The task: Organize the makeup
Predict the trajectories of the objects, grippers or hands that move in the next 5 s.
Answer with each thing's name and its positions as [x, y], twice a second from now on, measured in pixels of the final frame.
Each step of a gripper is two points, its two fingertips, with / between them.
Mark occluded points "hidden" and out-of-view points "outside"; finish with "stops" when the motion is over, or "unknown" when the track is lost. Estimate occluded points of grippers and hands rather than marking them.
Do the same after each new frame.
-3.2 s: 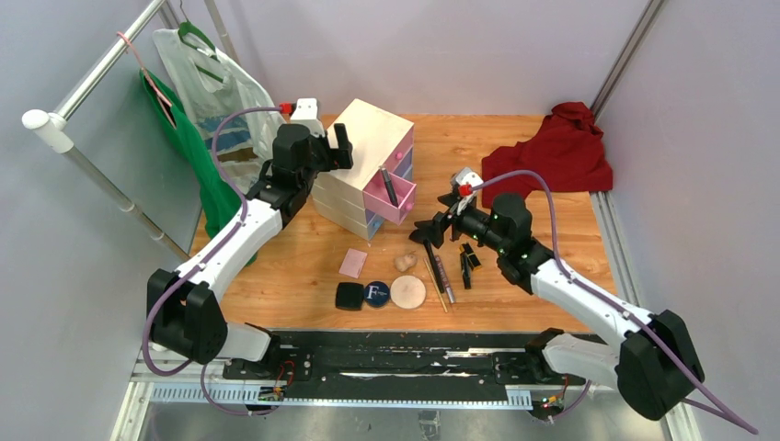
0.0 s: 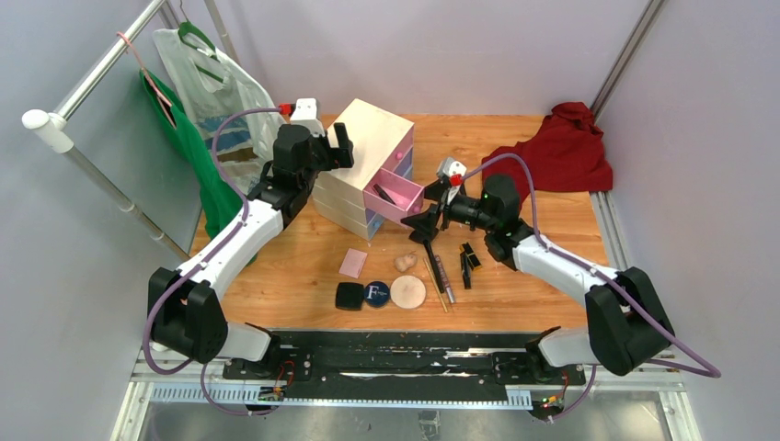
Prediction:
black makeup pen with silver band: [384, 195] [386, 195] [388, 194] [390, 194] [392, 194] [393, 193] [395, 193] [397, 193] stops
robot's right gripper: [402, 217]/[413, 194] [406, 220]/[418, 197] [410, 221]/[423, 197] [419, 218]/[430, 195] [421, 217]/[432, 194] [423, 216]/[434, 193] [425, 210]/[433, 188] stops

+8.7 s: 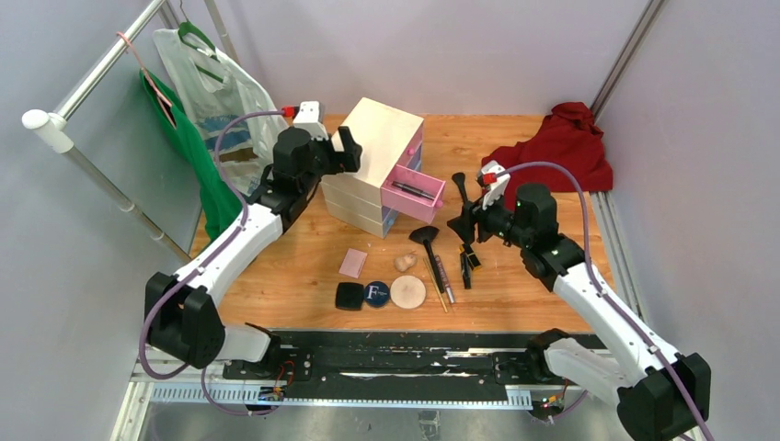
black mascara tube: [466, 270] [466, 270] [466, 270] [466, 270] [466, 270] [470, 255] [468, 193] [434, 172] [421, 172] [415, 176] [412, 181]
robot's left gripper: [326, 146]/[360, 146] [311, 140]/[347, 142] [314, 182]/[349, 184] [311, 185]/[346, 186] stops
robot's right gripper: [448, 222]/[463, 210] [455, 255]/[465, 249] [457, 265]/[467, 261] [459, 271]/[469, 267] [462, 273]/[470, 270] [472, 260]/[473, 259] [468, 188]/[469, 188] [433, 173]/[434, 172] [420, 171]/[421, 171] [413, 180]/[414, 180] [413, 184]/[414, 183]

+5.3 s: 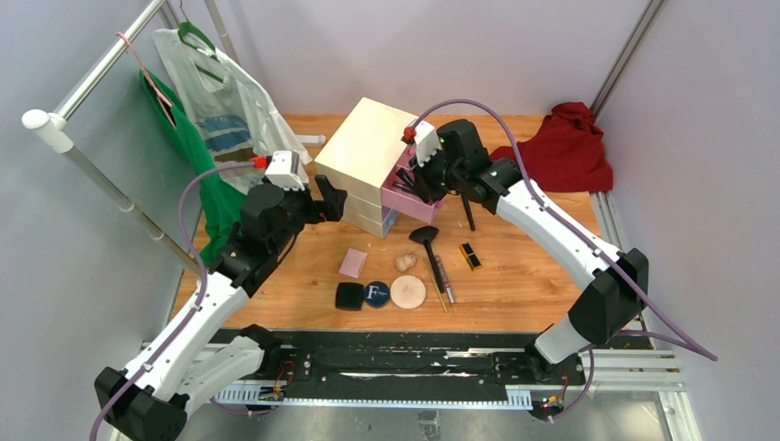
pink lip gloss tube with silver cap: [445, 279] [445, 279] [445, 279] [445, 279] [445, 279] [445, 279] [445, 279] [447, 279] [451, 278] [451, 277] [463, 270]
robot's right gripper: [414, 189]/[415, 188] [410, 198]/[418, 189] [412, 183]/[427, 167] [445, 226]/[461, 213] [446, 273]/[460, 263] [439, 271]/[451, 264] [441, 272]/[451, 266] [443, 273]/[452, 268] [448, 274]/[451, 272] [447, 274]/[451, 272] [457, 269]/[459, 269]

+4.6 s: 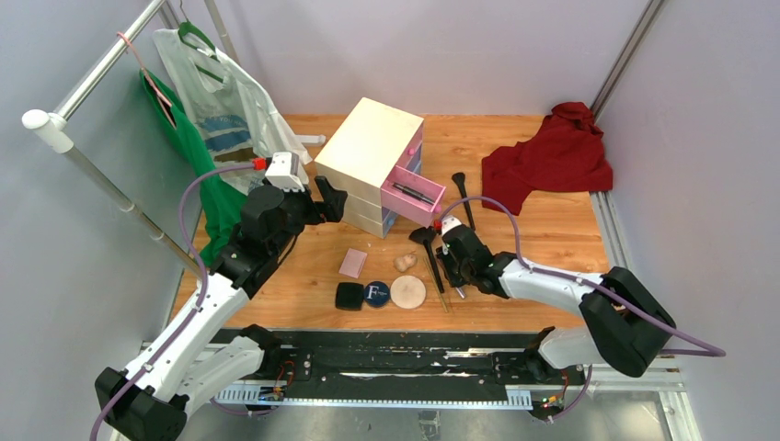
pink lip gloss tube with silver cap: [451, 277] [467, 268] [474, 201] [435, 161] [427, 167] [419, 173] [412, 178] [413, 181] [413, 183] stops
robot's right gripper: [446, 274]/[450, 272] [464, 263]/[466, 263] [483, 192]/[485, 191] [430, 157]/[431, 156] [407, 161]/[408, 161] [407, 169]/[408, 168] [411, 178]/[412, 177] [410, 181]/[411, 180] [411, 183]/[412, 182] stops

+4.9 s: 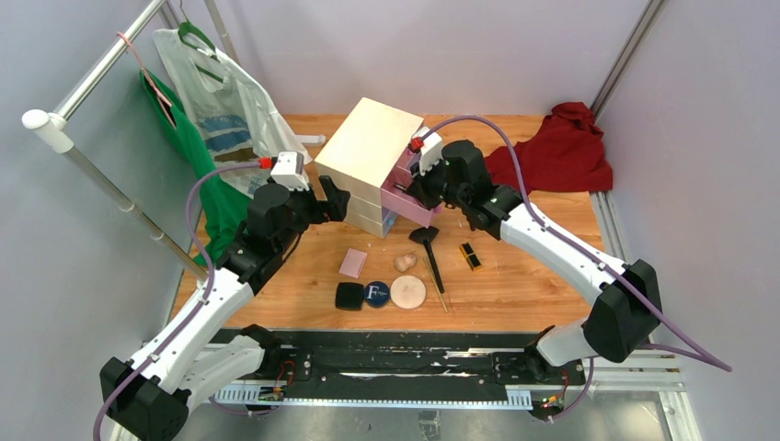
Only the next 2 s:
robot's left gripper: [314, 191]/[348, 191] [314, 191]/[348, 191] [313, 191]/[347, 191] [312, 145]/[350, 145] [328, 150]/[364, 153]
robot's right gripper: [410, 188]/[411, 187] [408, 190]/[411, 188] [405, 189]/[412, 183] [417, 170]/[443, 150] [453, 205]/[483, 190]

